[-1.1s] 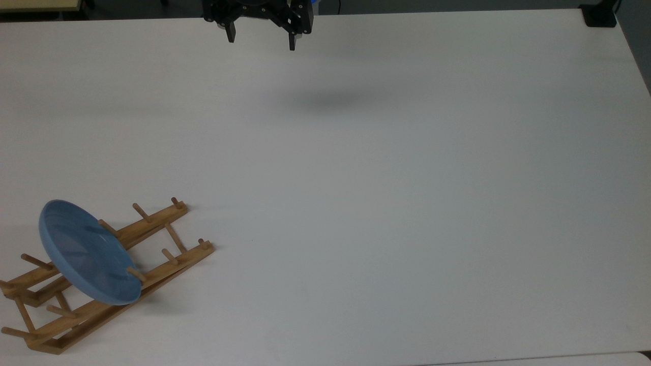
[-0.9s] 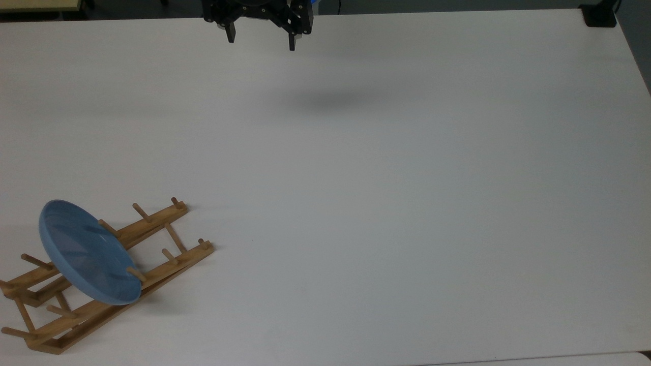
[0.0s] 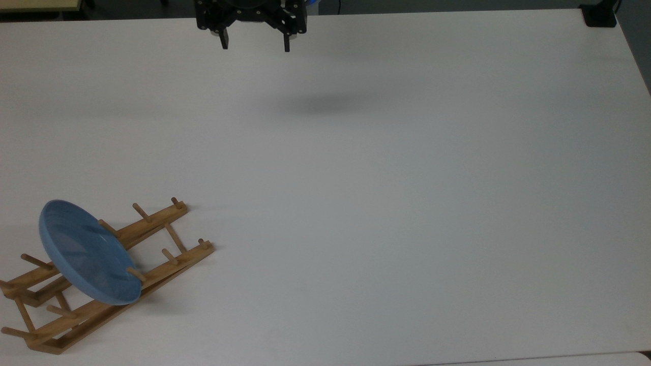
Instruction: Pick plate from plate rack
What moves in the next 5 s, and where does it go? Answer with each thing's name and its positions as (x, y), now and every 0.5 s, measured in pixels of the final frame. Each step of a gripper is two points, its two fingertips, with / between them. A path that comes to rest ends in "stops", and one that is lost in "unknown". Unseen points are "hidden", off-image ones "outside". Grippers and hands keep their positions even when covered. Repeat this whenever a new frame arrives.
blue plate: (91, 252) (91, 252) (91, 252) (91, 252) (91, 252) (90, 252) (89, 252) (89, 251) (81, 247) (56, 229) (64, 226)
gripper: (228, 45)/(285, 47) (182, 69)/(240, 73) (116, 111)/(179, 120) (60, 155)/(125, 167) (30, 187)/(70, 195) (31, 205)/(53, 210) (28, 211)/(46, 214) (30, 212)/(44, 215) (26, 211)/(32, 212) outside outside

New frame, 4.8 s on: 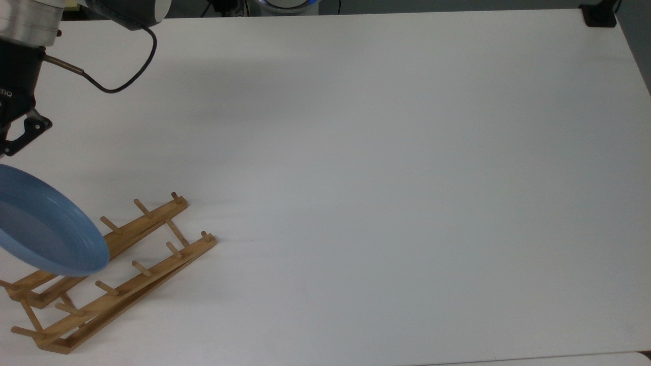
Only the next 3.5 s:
blue plate: (42, 220) (96, 235) (210, 202) (280, 110) (295, 84) (294, 105) stops
gripper: outside (30, 189)/(35, 191) (153, 170)/(157, 171) (233, 120)/(237, 118) (264, 116)/(266, 113) (264, 140)/(269, 133) (246, 123)/(285, 100) (224, 43)/(281, 47)

